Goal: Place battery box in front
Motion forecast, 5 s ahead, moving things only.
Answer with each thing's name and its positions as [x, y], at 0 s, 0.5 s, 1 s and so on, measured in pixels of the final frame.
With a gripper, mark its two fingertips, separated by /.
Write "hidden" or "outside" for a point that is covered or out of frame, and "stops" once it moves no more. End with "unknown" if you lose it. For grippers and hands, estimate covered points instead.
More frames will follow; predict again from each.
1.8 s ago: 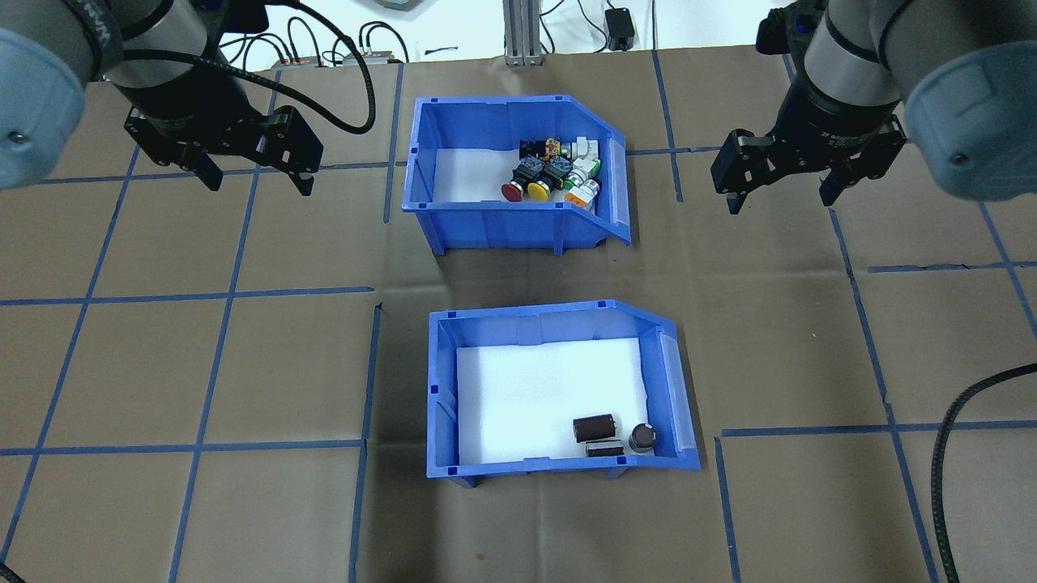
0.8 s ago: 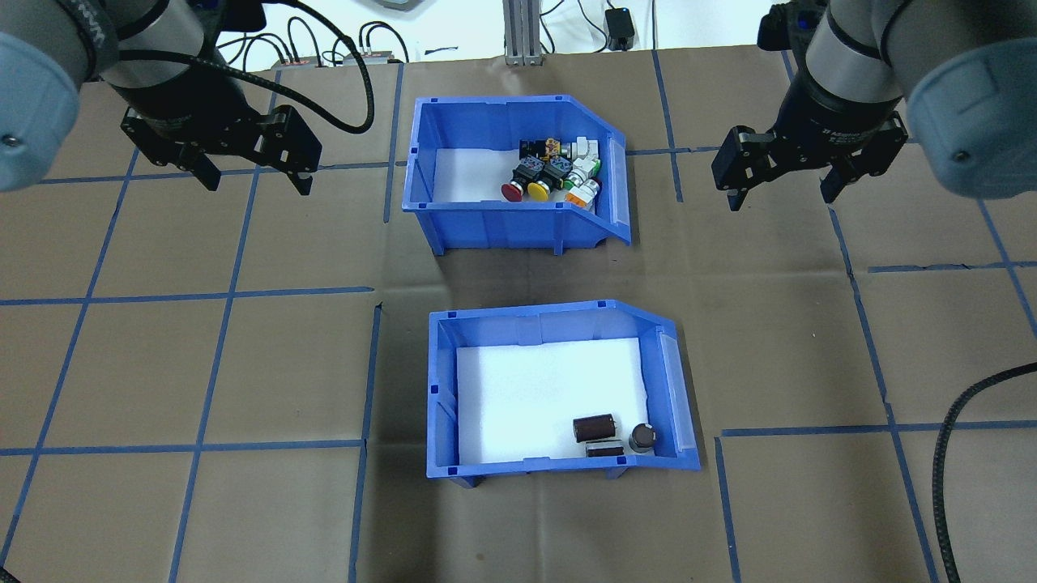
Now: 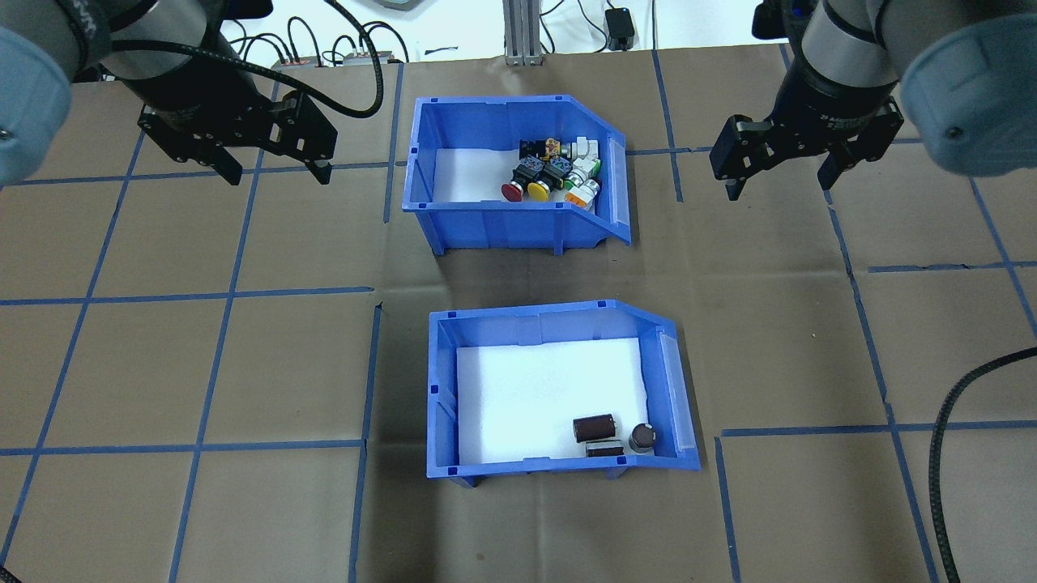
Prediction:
blue bin with black batteries: [559, 390] [559, 390] [559, 390] [559, 390] [559, 390] [559, 390] [559, 390] [559, 390] [559, 390] [557, 378] [559, 348]
blue bin with colourful push buttons: [515, 173] [515, 173] [515, 173] [515, 173] [515, 173] [515, 173] [515, 173] [514, 171] [534, 153] [604, 119] [722, 111]
robot's left gripper: [240, 177]/[323, 177] [247, 190]/[329, 189] [258, 267]/[341, 244] [320, 368]/[383, 309] [414, 454]/[440, 373] [482, 495]/[483, 411] [517, 509]/[510, 428] [532, 505]/[524, 430] [533, 480]/[529, 439] [541, 445]/[541, 445] [544, 429]/[544, 429]
robot's right gripper: [733, 192]/[819, 183] [692, 154]/[766, 129] [587, 160]/[637, 114] [514, 202]/[539, 147] [473, 227]/[482, 169] [482, 250]/[488, 196] [480, 236]/[484, 201] [485, 216]/[485, 215] [494, 198]/[494, 198] [577, 153]/[577, 153] [704, 139]/[704, 139]

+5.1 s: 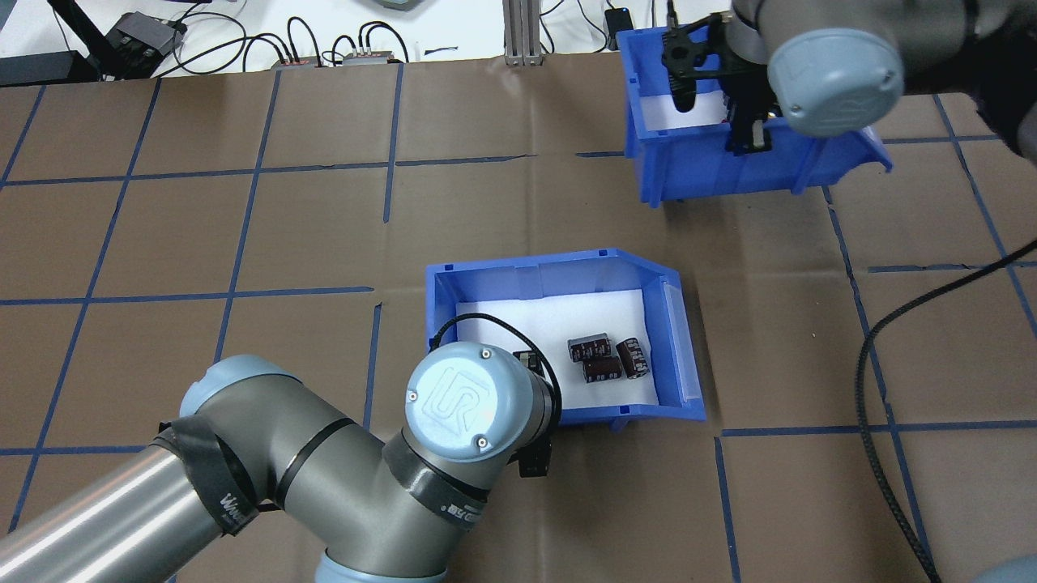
blue bin with black batteries: [561, 340] [490, 264] [416, 198] [420, 132] [499, 123] [542, 140] [548, 155] [531, 167] [514, 184] [504, 196] [504, 196]
blue bin with colourful push buttons: [750, 113] [815, 160] [828, 212] [830, 239] [821, 275] [810, 305] [794, 325] [762, 349] [734, 363] [716, 370] [697, 381]
robot's left gripper: [543, 418]/[543, 418] [473, 339]/[473, 339] [380, 269]/[380, 269] [387, 192]/[387, 192] [472, 172]/[472, 172] [521, 198]/[521, 198] [524, 201]/[524, 201] [514, 229]/[512, 173] [488, 220]/[487, 163] [459, 196]/[465, 136] [354, 182]/[393, 125]
robot's right gripper: [731, 147]/[731, 147] [822, 204]/[822, 204] [844, 275]/[844, 275] [843, 301]/[843, 301] [834, 340]/[834, 340] [824, 372]/[824, 372] [796, 392]/[796, 392] [757, 419]/[757, 419] [726, 434]/[726, 434] [703, 442]/[703, 442] [681, 453]/[681, 453]

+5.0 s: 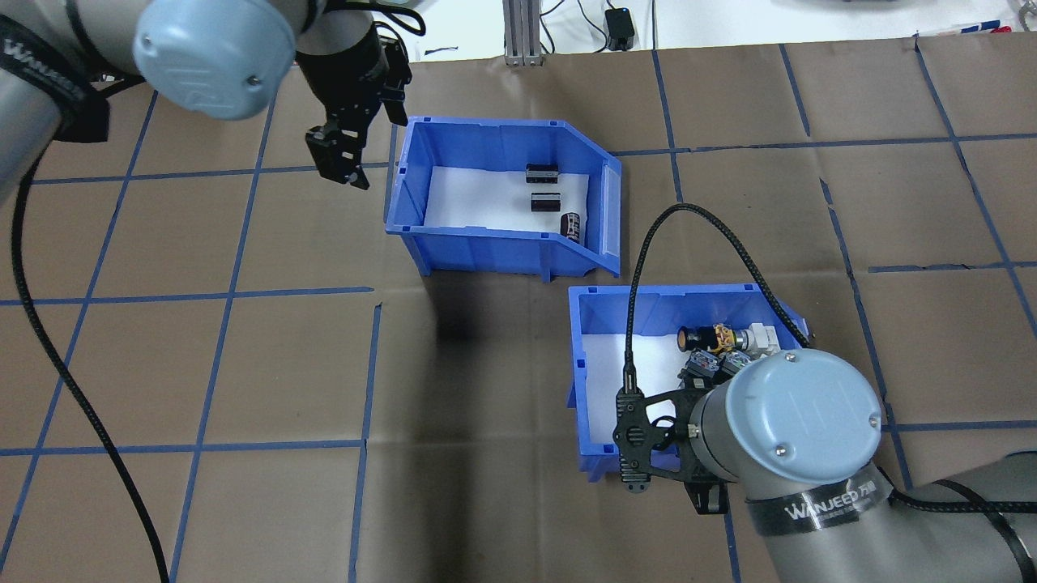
blue bin with colourful push buttons: [698, 381] [663, 382] [631, 374] [614, 371] [607, 376] stops
robot's left gripper: [361, 182]/[397, 124] [269, 164]/[345, 128] [249, 164]/[333, 160] [245, 212]/[327, 225] [242, 235]/[323, 251] [244, 248]/[324, 265] stops
robot's right gripper: [683, 453]/[683, 453] [641, 453]/[641, 453] [600, 451]/[600, 451] [590, 446]/[590, 446] [584, 483]/[580, 424] [579, 487]/[576, 411] [620, 470]/[622, 389] [687, 395]/[721, 321] [750, 291]/[829, 260] [760, 197]/[849, 188] [744, 163]/[833, 162]

